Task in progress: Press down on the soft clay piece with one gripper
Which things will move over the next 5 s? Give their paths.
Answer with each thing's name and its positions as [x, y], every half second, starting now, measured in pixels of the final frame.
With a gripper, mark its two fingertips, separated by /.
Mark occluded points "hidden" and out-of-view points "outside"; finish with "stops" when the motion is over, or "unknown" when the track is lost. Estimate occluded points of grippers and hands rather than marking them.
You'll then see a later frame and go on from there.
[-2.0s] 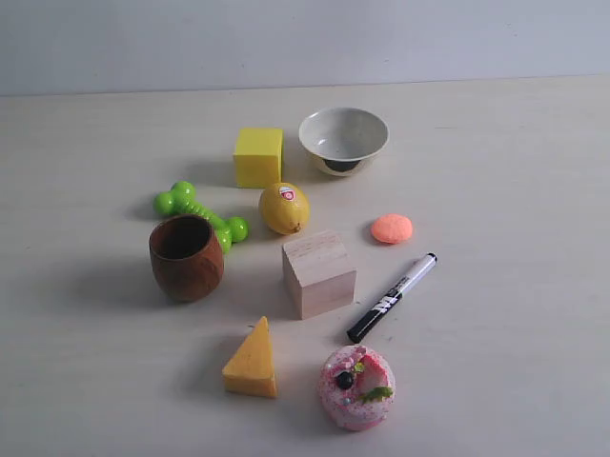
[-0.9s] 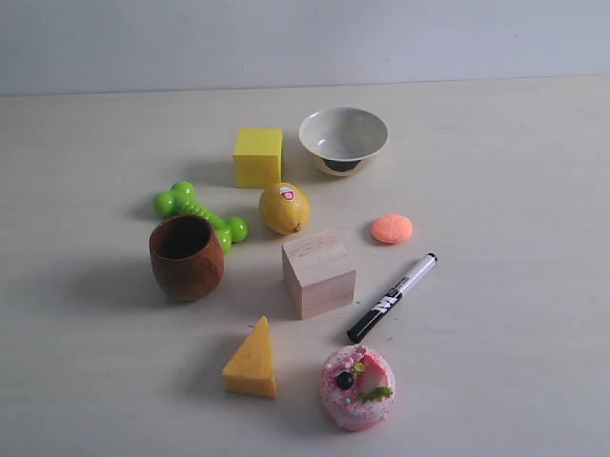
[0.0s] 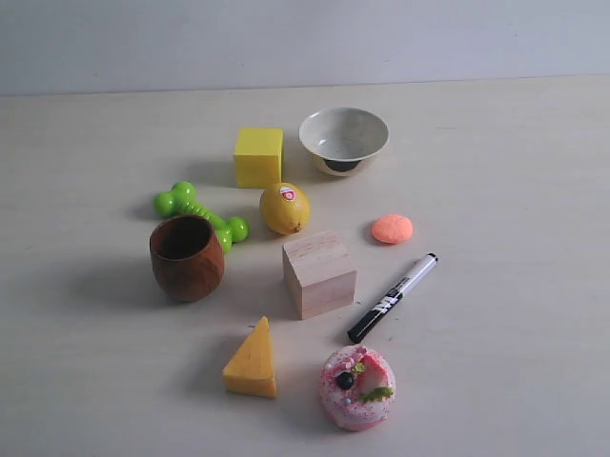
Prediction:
robot's right gripper: outside outside [466, 112]/[466, 112] [435, 138]/[435, 138] [424, 113]/[424, 113] [408, 145]/[408, 145] [394, 165]/[394, 165] [399, 208]/[400, 208] [396, 203]/[396, 203] [394, 211]/[394, 211] [400, 214]/[401, 214]

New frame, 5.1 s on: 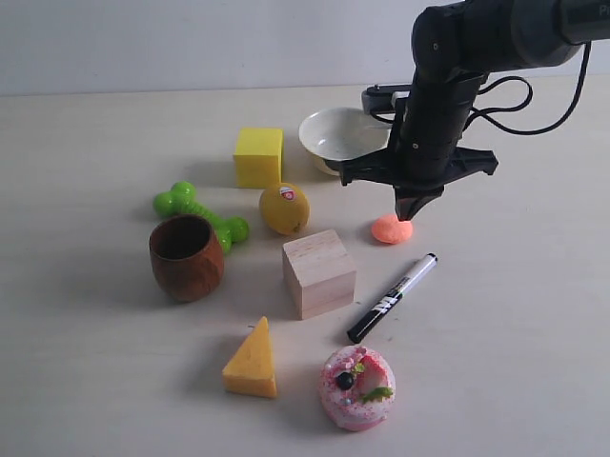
robot's right gripper: [401, 215]/[402, 215] [398, 223]/[398, 223] [395, 222]/[396, 222] [392, 231]/[392, 231] [394, 231]/[394, 231] [394, 234]/[395, 234] [395, 238]/[396, 238] [395, 238]/[396, 238] [395, 239]/[395, 239] [387, 240]/[402, 238] [385, 241]/[404, 239]

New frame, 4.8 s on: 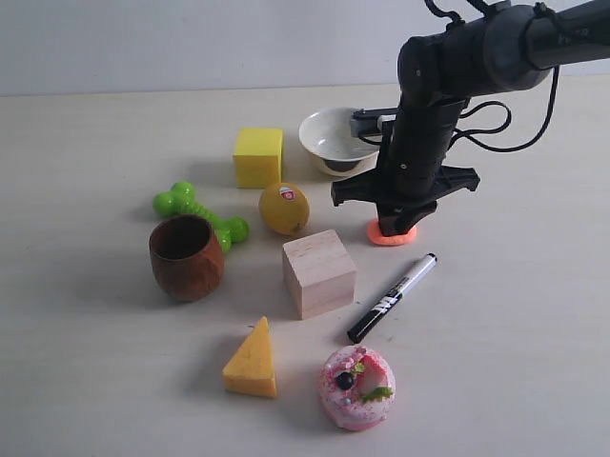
salmon pink clay piece: [392, 230] [392, 230] [392, 230] [392, 230] [393, 230] [392, 229] [390, 229] [388, 227] [385, 226] [381, 225] [380, 224]
robot's right gripper: [385, 241]/[403, 239] [384, 241]/[404, 239] [382, 240]/[401, 238] [382, 238]/[399, 236] [385, 234]/[398, 233] [387, 232]/[397, 231] [389, 229]/[392, 229] [387, 232]/[391, 231] [374, 228]/[395, 226] [382, 225]/[383, 225] [381, 224]/[382, 224]

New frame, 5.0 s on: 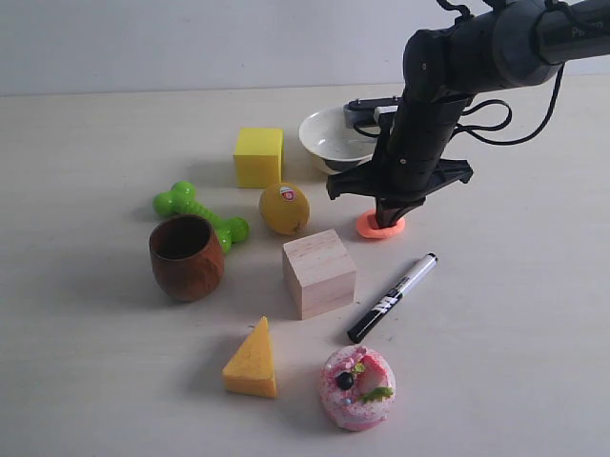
robot's right gripper: [381, 224]/[382, 224] [370, 221]/[390, 219] [379, 219]/[379, 219] [397, 181]/[397, 181] [434, 110]/[435, 110] outside outside outside outside outside outside

